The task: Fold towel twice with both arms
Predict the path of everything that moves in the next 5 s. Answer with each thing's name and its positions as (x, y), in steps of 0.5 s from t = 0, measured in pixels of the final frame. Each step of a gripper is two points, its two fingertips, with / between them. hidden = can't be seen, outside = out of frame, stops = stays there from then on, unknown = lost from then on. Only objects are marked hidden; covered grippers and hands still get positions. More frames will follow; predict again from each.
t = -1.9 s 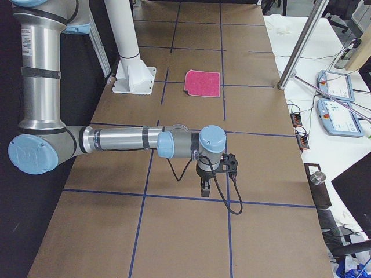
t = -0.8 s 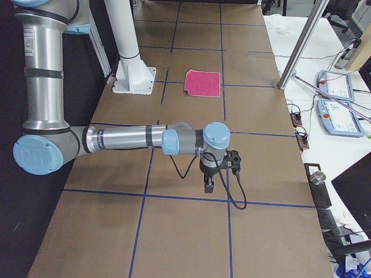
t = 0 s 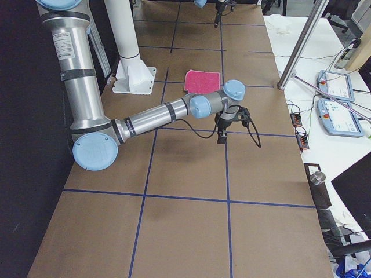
robot's left gripper: (218, 22)/(216, 28) (211, 37)/(211, 43) (198, 49)/(201, 56) (188, 55)/(192, 62) (185, 59)/(190, 66) (187, 63)/(192, 70) (188, 64)/(194, 71) (188, 65)/(194, 72) (188, 66)/(193, 73) stops
robot's right gripper: (217, 127)/(219, 143) (207, 104)/(205, 116) (196, 95)/(193, 105) (188, 82)/(183, 92) (190, 80)/(184, 89) (197, 84)/(191, 92) (199, 86)/(193, 94) (194, 88)/(188, 96) (189, 88)/(183, 96) stops

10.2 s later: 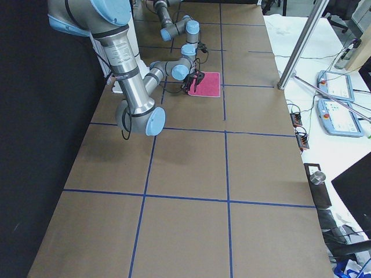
robot's left gripper: (190, 72)/(190, 72) (190, 72)/(190, 72) (190, 71)/(190, 71) (188, 67)/(188, 67) (185, 65)/(185, 65) (186, 65)/(186, 65) (191, 63)/(192, 63) (195, 64)/(196, 64) (199, 67)/(199, 67) (202, 67)/(202, 67) (204, 68)/(204, 68)
robot's right gripper: (188, 90)/(186, 93) (187, 92)/(187, 92) (187, 91)/(187, 91) (187, 87)/(187, 87) (184, 84)/(184, 84) (189, 86)/(189, 86) (193, 86)/(193, 86) (196, 84)/(196, 84) (200, 85)/(200, 85) (204, 88)/(204, 88) (206, 88)/(206, 88)

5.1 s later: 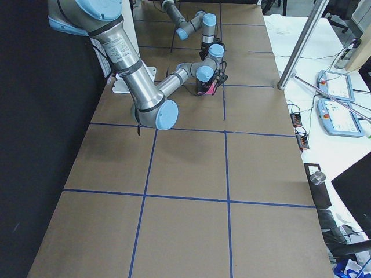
robot's left gripper: (205, 68)/(205, 68) (205, 68)/(206, 68) (206, 65)/(211, 68) (210, 58)/(217, 62) (209, 55)/(213, 58) (202, 59)/(204, 62) (197, 64)/(197, 67) (197, 65)/(197, 69) (197, 67)/(197, 69) stops
robot's right gripper: (207, 88)/(207, 88) (208, 88)/(207, 88) (215, 87)/(211, 92) (232, 85)/(224, 95) (234, 93)/(227, 104) (229, 99)/(224, 112) (229, 102)/(224, 115) (230, 115)/(226, 129) (232, 131)/(229, 146) stops

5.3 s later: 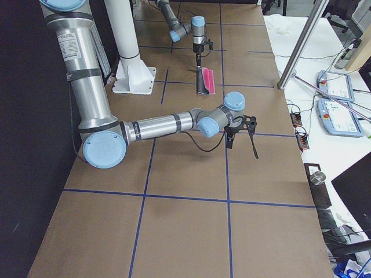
robot's left gripper: (198, 69)/(199, 71) (200, 70)/(200, 72) (201, 71)/(201, 71) (202, 68)/(202, 68) (203, 66)/(203, 66) (206, 68)/(206, 68) (209, 75)/(209, 75) (203, 82)/(203, 82) (203, 85)/(203, 85) (204, 87)/(204, 87) (202, 89)/(202, 90)

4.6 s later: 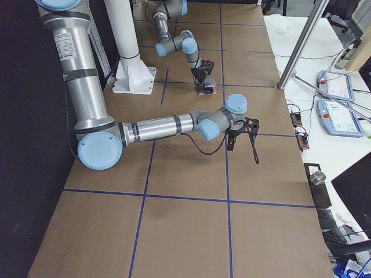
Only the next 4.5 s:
robot's left gripper: (204, 87)/(203, 87) (202, 89)/(201, 90) (206, 80)/(202, 88) (212, 58)/(208, 64) (221, 31)/(217, 37) (226, 8)/(224, 13) outside/(225, 0) outside outside outside
robot's right gripper: (234, 133)/(231, 148) (234, 133)/(231, 149) (234, 133)/(231, 149) (235, 132)/(232, 148) (237, 136)/(237, 152) (238, 146)/(242, 164) (229, 161)/(233, 180) (216, 174)/(220, 194) (211, 179)/(215, 199) (211, 177)/(215, 197)

